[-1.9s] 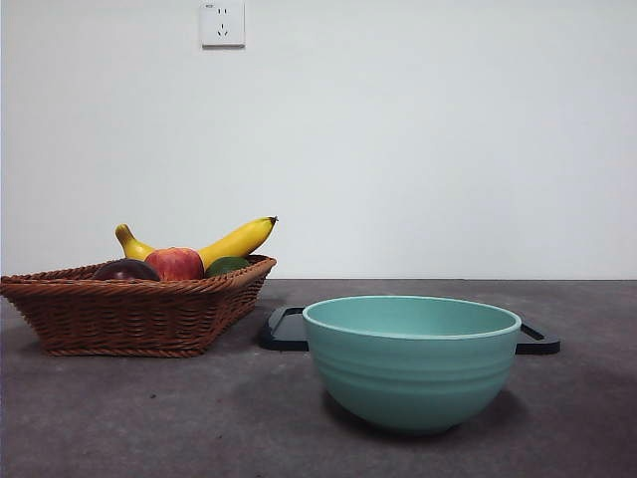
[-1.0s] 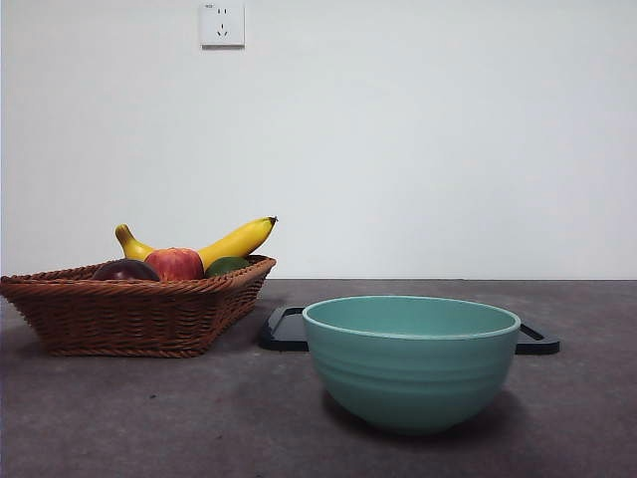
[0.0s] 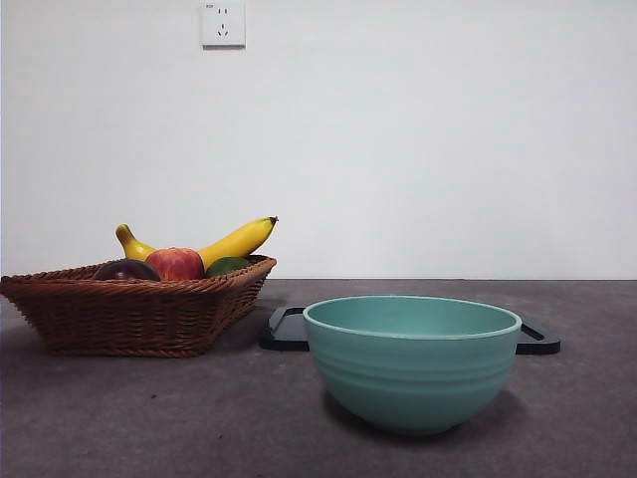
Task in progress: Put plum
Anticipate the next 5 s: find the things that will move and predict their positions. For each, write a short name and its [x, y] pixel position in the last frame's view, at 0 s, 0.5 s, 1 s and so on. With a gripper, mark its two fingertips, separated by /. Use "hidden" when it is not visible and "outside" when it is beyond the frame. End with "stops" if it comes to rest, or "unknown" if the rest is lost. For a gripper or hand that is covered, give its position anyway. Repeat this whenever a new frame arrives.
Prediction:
dark purple plum: [125, 288] [125, 288] [125, 288] [125, 288] [125, 288] [134, 271] [196, 191] [342, 177] [406, 277] [410, 332] [408, 345]
left gripper: outside outside [73, 41]/[143, 20] [86, 198]/[159, 179] [93, 278]/[162, 272] [108, 274]/[165, 272] [167, 191]/[224, 185] [309, 193]/[380, 165] [367, 281]/[446, 275] [377, 328]/[449, 335] [378, 320]/[451, 335]

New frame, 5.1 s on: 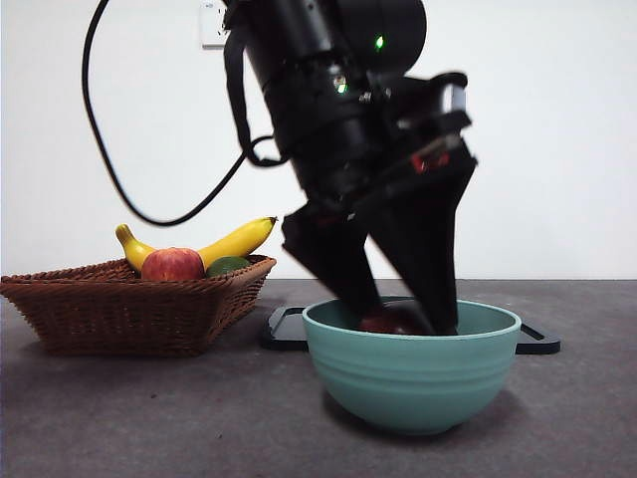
dark purple plum: [408, 348] [408, 348] [408, 348] [408, 348] [408, 348] [408, 348] [412, 316] [398, 221] [389, 278] [389, 287] [389, 289]
teal ribbed bowl: [411, 363] [411, 363] [411, 363] [411, 363] [411, 363] [411, 363] [411, 333] [388, 235] [390, 289] [391, 299] [391, 301]
left gripper: [378, 317]/[452, 334] [257, 104]/[324, 93] [141, 69]/[189, 0] [82, 117]/[121, 15] [83, 117]/[121, 16] [84, 117]/[123, 16] [94, 112]/[133, 15] stops
right gripper: outside outside outside [590, 38]/[635, 80] [477, 215]/[538, 253] [460, 337]/[510, 341] [459, 308]/[473, 310] [437, 220]/[447, 222] [429, 261]/[443, 264] [419, 203]/[452, 213] [500, 0]/[537, 19]

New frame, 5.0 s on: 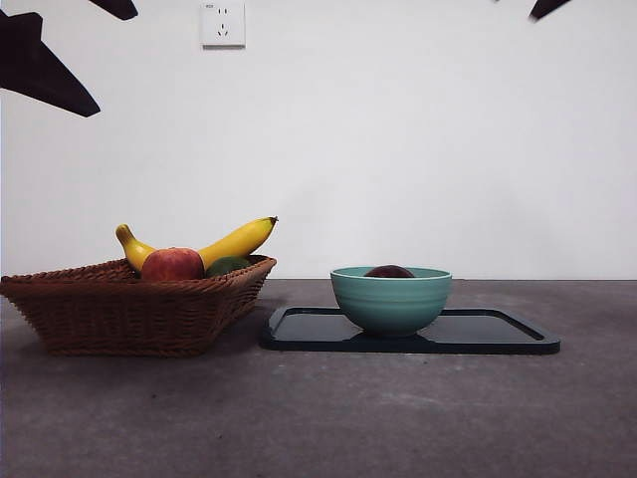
dark purple plum: [389, 289] [389, 289] [389, 289] [389, 289] [389, 289] [389, 289] [389, 289] [389, 289] [390, 286] [369, 229] [268, 67]
left gripper: [98, 112]/[135, 15] [98, 112]/[135, 15] [100, 110]/[139, 14] [172, 66]/[218, 4] [285, 98]/[341, 49] [354, 211]/[411, 191] [365, 259]/[419, 257] [373, 277]/[424, 279] [377, 286]/[420, 289] [352, 225]/[395, 228] [246, 64]/[291, 59]
right gripper: [495, 0]/[532, 18] [613, 2]/[635, 37] [628, 26]/[635, 68] [619, 21]/[635, 64] [616, 19]/[635, 63] stops

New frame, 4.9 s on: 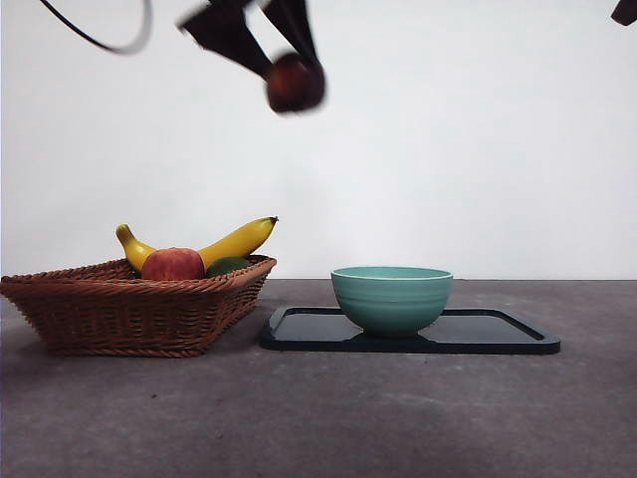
dark purple plum: [296, 83] [164, 12] [140, 177] [139, 278] [149, 285] [154, 289] stops
left gripper: [275, 81]/[318, 75] [136, 3]/[186, 3] [114, 165]/[168, 165] [119, 268]/[173, 277] [117, 279]/[174, 283] [109, 238]/[169, 235] [90, 130]/[142, 90] [34, 96]/[81, 3] [26, 101]/[71, 8] stops
right gripper: [614, 20]/[635, 63] [611, 18]/[635, 62] [608, 16]/[635, 61] [608, 16]/[635, 61] [608, 16]/[635, 61] [608, 16]/[635, 61] [607, 15]/[635, 60] [606, 15]/[635, 60] [589, 25]/[625, 68] [515, 79]/[564, 112] [434, 192]/[478, 208]

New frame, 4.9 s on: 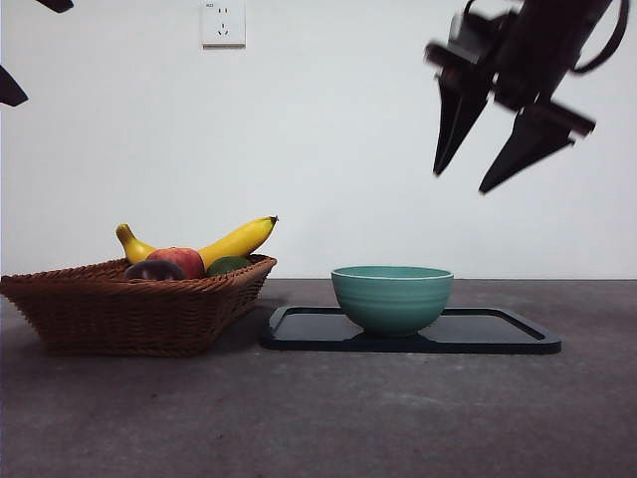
teal ribbed bowl: [391, 301] [391, 301] [390, 299] [409, 207] [423, 146] [424, 255] [415, 353] [408, 367] stops
right gripper: [437, 175]/[482, 192] [421, 257]/[465, 269] [431, 282]/[446, 285] [458, 190]/[466, 192] [478, 120]/[491, 122] [478, 220]/[492, 222] [467, 319]/[481, 321] [456, 271]/[480, 278] [482, 157]/[516, 177] [592, 37]/[614, 77] [635, 8]/[635, 52]

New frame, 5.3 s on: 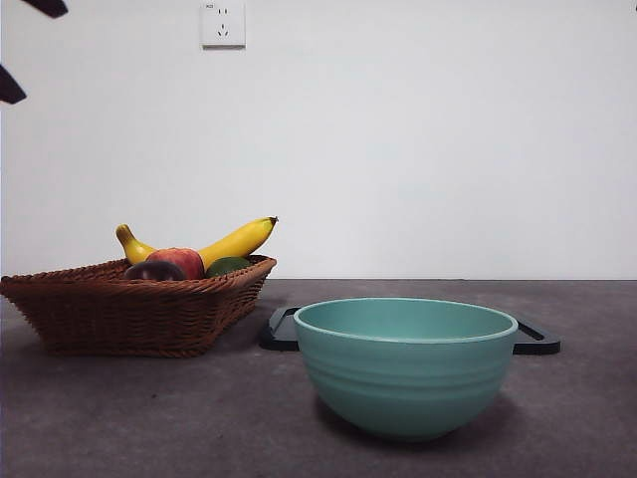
left gripper: [24, 98]/[65, 13] [40, 65]/[46, 55] [40, 65]/[46, 55] [41, 65]/[47, 55] outside outside outside outside outside outside outside

